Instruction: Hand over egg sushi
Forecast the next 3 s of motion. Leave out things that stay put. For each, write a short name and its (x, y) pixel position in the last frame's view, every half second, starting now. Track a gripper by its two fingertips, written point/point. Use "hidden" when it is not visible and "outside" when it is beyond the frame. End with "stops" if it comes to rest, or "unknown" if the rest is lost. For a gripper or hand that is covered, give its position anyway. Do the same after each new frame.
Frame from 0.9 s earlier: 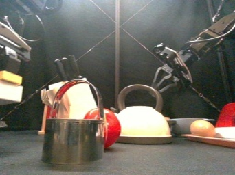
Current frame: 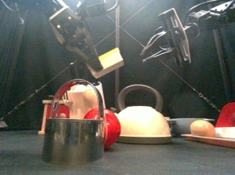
egg sushi: (106, 63) (108, 52) (112, 48) (120, 53) (128, 57) (132, 57) (133, 60)
left gripper: (99, 70)/(94, 68) (102, 58)/(97, 57) (107, 53)/(102, 52) (116, 59)/(110, 58) (124, 63)/(118, 61) (129, 62)/(123, 60) (131, 61)/(125, 59)
right gripper: (141, 55)/(143, 61) (140, 47)/(143, 56) (137, 41)/(142, 55) (133, 39)/(141, 60) (129, 40)/(139, 65) (131, 48)/(142, 60) (131, 51)/(145, 61)

